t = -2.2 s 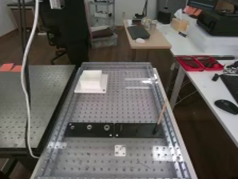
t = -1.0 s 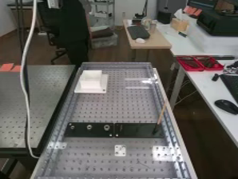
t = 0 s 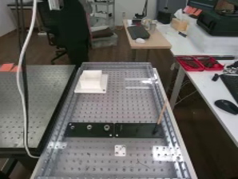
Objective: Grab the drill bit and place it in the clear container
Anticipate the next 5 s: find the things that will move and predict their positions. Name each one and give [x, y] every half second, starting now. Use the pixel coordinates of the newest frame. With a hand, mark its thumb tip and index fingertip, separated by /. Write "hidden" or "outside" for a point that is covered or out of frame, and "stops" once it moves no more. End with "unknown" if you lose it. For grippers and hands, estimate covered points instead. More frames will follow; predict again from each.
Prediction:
five-fingered robot hand: outside outside [121, 33]/[140, 29] [123, 63]/[141, 62] [129, 87]/[141, 87] [134, 104]/[142, 104] [139, 117]/[145, 117] [144, 116]/[151, 114] [145, 119]/[151, 117] [144, 121]/[150, 119] [145, 121]/[150, 120]
human hand in black glove on the left: outside outside outside [100, 15]/[106, 17] [103, 23]/[109, 26] [106, 29]/[113, 32] [107, 32]/[114, 34] [108, 32]/[115, 35] [109, 34]/[117, 37] stops

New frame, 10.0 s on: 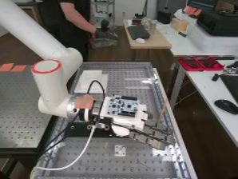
five-fingered robot hand: [146, 120]/[151, 119] [146, 118]/[151, 117] [145, 117]/[150, 115] [145, 118]/[151, 117] [146, 119]/[151, 118] [146, 119]/[151, 118] [147, 118]/[151, 117] [147, 109]/[152, 107] [147, 89]/[152, 86] [143, 71]/[149, 68] [140, 53]/[145, 50]
human hand in black glove on the left: [111, 35]/[117, 38] [110, 34]/[117, 37] [110, 34]/[117, 36] [110, 34]/[117, 37] [110, 34]/[117, 37] [111, 34]/[117, 37] [111, 33]/[117, 35] [110, 27]/[116, 29] [109, 16]/[115, 18] [109, 14]/[115, 15] [110, 12]/[115, 13]

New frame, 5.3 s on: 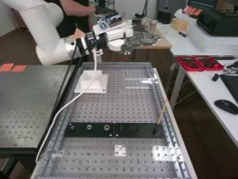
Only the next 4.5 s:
five-fingered robot hand: [138, 42]/[143, 39] [138, 47]/[143, 45] [140, 57]/[144, 56] [140, 68]/[146, 67] [139, 71]/[148, 69] [137, 63]/[148, 58] [133, 46]/[149, 41] [122, 29]/[140, 23] [118, 26]/[136, 20] [120, 23]/[138, 17]
human hand in black glove on the left: [110, 11]/[115, 12] [111, 14]/[116, 15] [112, 19]/[117, 20] [112, 22]/[118, 23] [112, 21]/[118, 23] [107, 15]/[113, 17] [103, 6]/[110, 8] outside outside outside
bare human hand on the right: outside outside outside [93, 38]/[92, 43] [94, 39]/[92, 43] [101, 41]/[99, 46] outside outside outside outside

